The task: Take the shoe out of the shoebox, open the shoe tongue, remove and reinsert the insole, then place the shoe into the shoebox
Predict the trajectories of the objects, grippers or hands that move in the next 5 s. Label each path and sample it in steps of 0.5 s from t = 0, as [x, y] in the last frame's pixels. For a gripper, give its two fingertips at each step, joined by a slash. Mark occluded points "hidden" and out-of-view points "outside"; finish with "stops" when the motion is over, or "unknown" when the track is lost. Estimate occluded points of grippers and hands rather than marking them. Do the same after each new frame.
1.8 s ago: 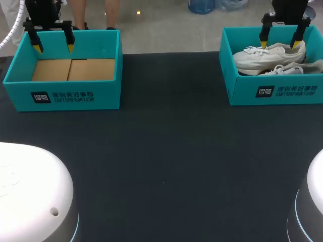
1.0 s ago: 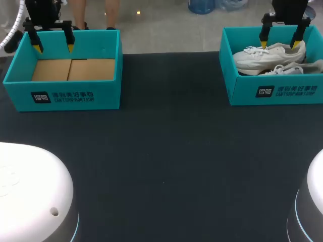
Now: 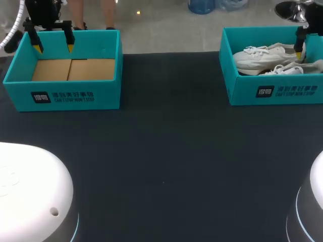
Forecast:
right gripper: [299, 60]/[322, 57] [302, 60]/[322, 58] [307, 57]/[322, 56] [305, 63]/[322, 62] [306, 66]/[322, 65] [304, 69]/[322, 69] [302, 72]/[322, 72] [302, 74]/[322, 73] [309, 73]/[322, 73] [314, 73]/[320, 73] [316, 67]/[321, 67]

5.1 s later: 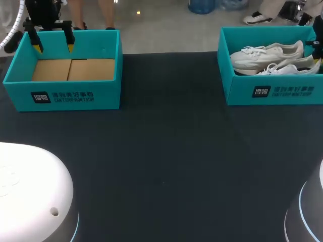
white sneaker: [284, 74] [286, 54] [287, 36] [288, 27] [286, 28] [272, 39] [244, 63] [225, 85] [214, 97] [210, 98] [201, 106]
right gripper: [316, 65]/[321, 65] [320, 36]/[322, 36] [322, 19]/[322, 19] outside outside outside [283, 47]/[288, 48] [271, 66]/[276, 67] [260, 80]/[265, 81] [256, 82]/[261, 82] [248, 90]/[254, 90]

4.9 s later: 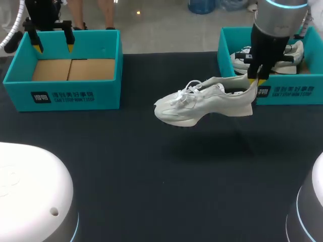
white sneaker: [206, 101] [182, 125] [174, 128] [172, 138] [170, 147] stops
right gripper: [253, 85]/[258, 86] [229, 108]/[234, 109] [221, 114]/[226, 115] [216, 125]/[221, 126] [211, 137]/[216, 138] [206, 137]/[220, 139] [210, 131]/[233, 129] [225, 127]/[248, 114] [234, 131]/[249, 111] [241, 130]/[249, 106] [256, 128]/[259, 104]

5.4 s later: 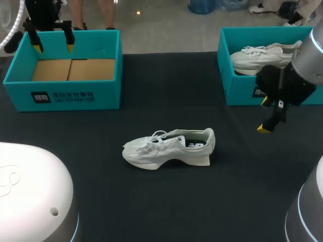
right gripper: [257, 130]/[261, 105] [261, 133]/[261, 110] [266, 138]/[261, 115] [264, 142]/[259, 120] [262, 147]/[256, 126] [261, 150]/[253, 130] [261, 151]/[252, 129] [258, 149]/[250, 127] [255, 148]/[249, 126] [247, 151]/[241, 128] [239, 154]/[234, 130]

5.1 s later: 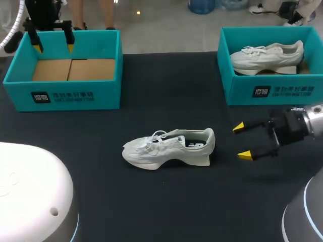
left gripper: [41, 53]/[71, 52] [41, 53]/[71, 52] [41, 53]/[71, 52] [41, 53]/[71, 52] [41, 53]/[71, 52] [44, 55]/[73, 55] [51, 60]/[80, 60] [58, 65]/[87, 65] [75, 78]/[105, 78] [95, 93]/[126, 94] [95, 96]/[126, 96]
right gripper: [238, 154]/[233, 130] [224, 154]/[221, 131] [215, 154]/[213, 130] [209, 156]/[208, 132] [205, 157]/[204, 133] [203, 158]/[202, 135] [202, 159]/[201, 136] stops

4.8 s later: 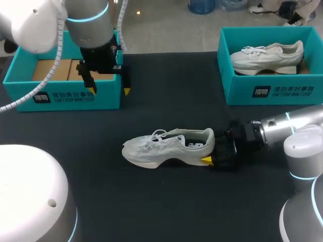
left gripper: [95, 95]/[126, 96] [111, 103]/[142, 105] [137, 116]/[168, 120] [153, 126]/[182, 131] [159, 135]/[188, 138] [162, 141]/[191, 144] [162, 141]/[187, 144] [166, 138]/[176, 139] [156, 133]/[163, 133] [143, 134]/[154, 134] [147, 132]/[160, 132]

